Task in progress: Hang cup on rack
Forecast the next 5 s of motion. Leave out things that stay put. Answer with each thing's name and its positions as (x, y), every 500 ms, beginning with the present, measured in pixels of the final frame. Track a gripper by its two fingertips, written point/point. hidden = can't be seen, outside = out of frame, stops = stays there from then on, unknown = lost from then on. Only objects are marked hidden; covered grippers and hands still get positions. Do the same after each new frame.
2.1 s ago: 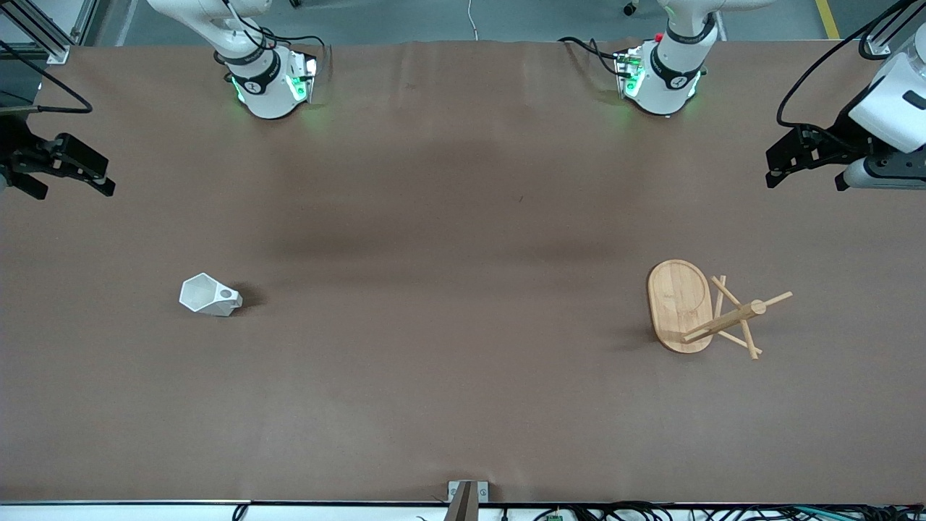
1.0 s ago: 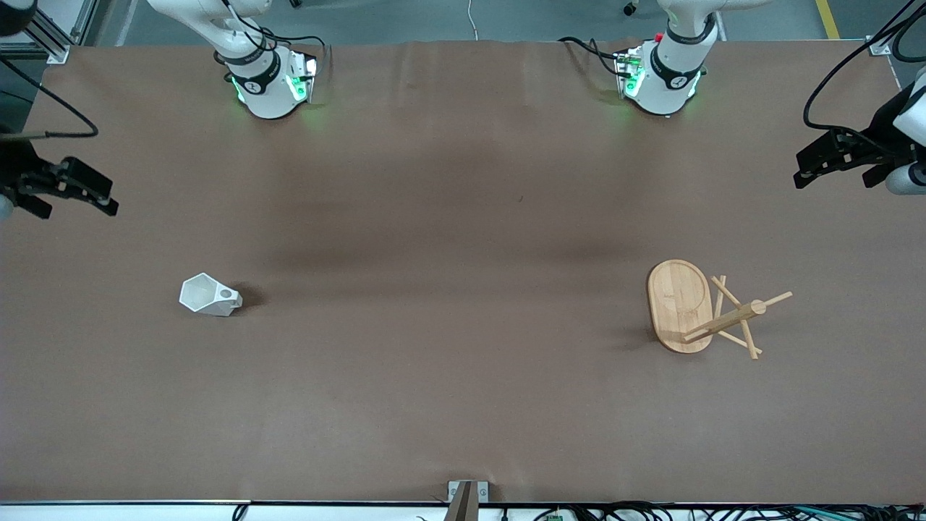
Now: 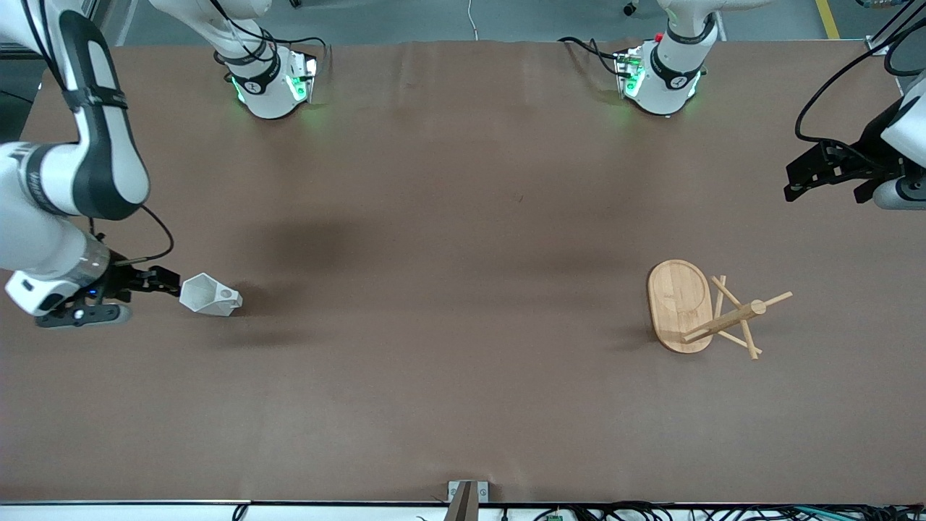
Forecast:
white faceted cup: (210, 295) (210, 295) (210, 295) (210, 295) (214, 291) (218, 281) (292, 260) (343, 235) (372, 207) (400, 179) (414, 167)
robot's left gripper: (789, 196)/(854, 197) (793, 197)/(858, 198) (793, 197)/(858, 198) (792, 196)/(856, 197) (787, 193)/(851, 194) (786, 187)/(849, 188) (751, 180)/(812, 193) (572, 144)/(622, 183) (473, 144)/(504, 192) (447, 152)/(467, 200) (430, 133)/(445, 181)
robot's right gripper: (128, 296)/(174, 291) (152, 287)/(193, 282) (166, 296)/(205, 291) (177, 301)/(202, 298) (188, 296)/(190, 296) (181, 289)/(184, 289) (267, 270)/(269, 269) (340, 247)/(342, 246) (383, 216)/(384, 215) (404, 186)/(405, 185) (411, 178)/(412, 176)

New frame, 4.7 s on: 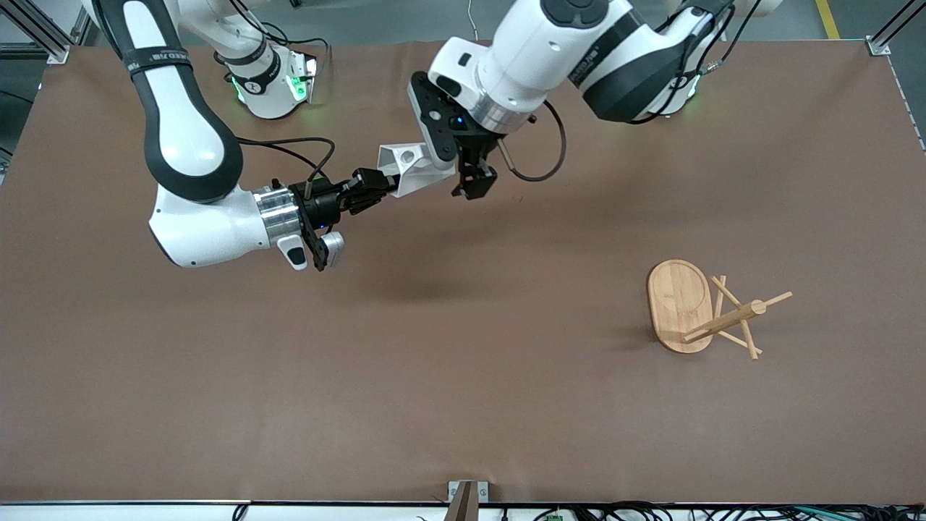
white faceted cup: (414, 166) (415, 168) (429, 185) (448, 207) (469, 231) (553, 269) (607, 276) (637, 280) (664, 284) (685, 287) (695, 289)
robot's left gripper: (438, 143)/(456, 192) (430, 132)/(445, 180) (432, 143)/(444, 179) (438, 154)/(455, 188) (470, 197)/(500, 223) (539, 241)/(577, 251) (590, 244)/(626, 253) (636, 244)/(673, 254) (661, 252)/(696, 264) (678, 256)/(712, 269) (688, 257)/(722, 272)
robot's right gripper: (407, 180)/(407, 178) (413, 179)/(413, 178) (412, 178)/(413, 176) (404, 190)/(408, 177) (315, 246)/(331, 227) (179, 259)/(217, 241) (66, 239)/(122, 222) (12, 203)/(80, 186) (11, 193)/(80, 182) (27, 190)/(91, 187) (27, 192)/(90, 190)

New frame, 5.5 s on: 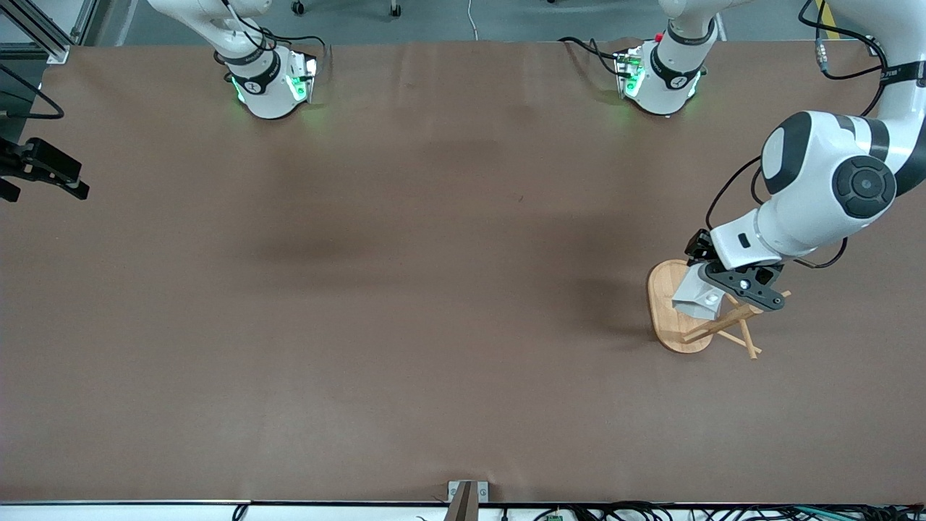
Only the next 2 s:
white faceted cup: (699, 294) (706, 313) stops
robot's left gripper: (693, 263)/(725, 279) (696, 266)/(738, 286) (725, 263)/(778, 276) (765, 242)/(829, 247) (792, 198)/(860, 199)

